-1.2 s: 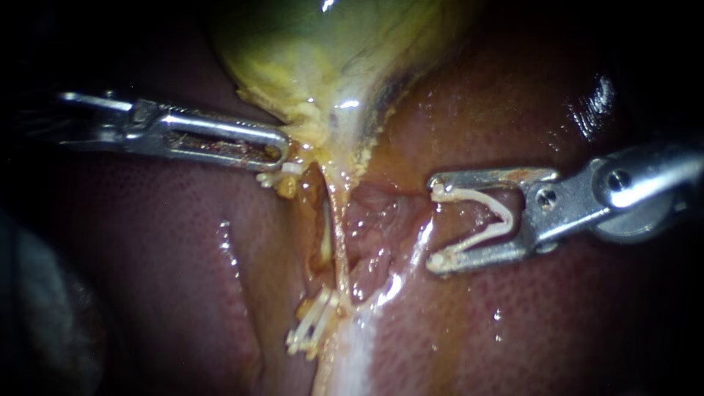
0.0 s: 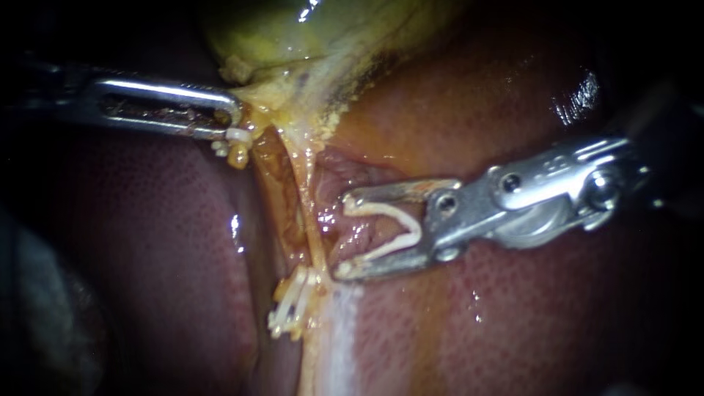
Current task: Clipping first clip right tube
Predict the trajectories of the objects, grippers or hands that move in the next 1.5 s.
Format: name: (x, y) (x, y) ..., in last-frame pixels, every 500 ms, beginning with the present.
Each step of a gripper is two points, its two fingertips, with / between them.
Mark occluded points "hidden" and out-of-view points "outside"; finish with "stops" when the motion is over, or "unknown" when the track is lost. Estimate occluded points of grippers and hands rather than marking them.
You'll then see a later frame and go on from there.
white surgical clip: (380, 238) (341, 267) (316, 295) (305, 307)
right gripper: (343, 199)/(334, 273) (304, 234)/(295, 306) (274, 261)/(266, 335) (262, 285)/(259, 337)

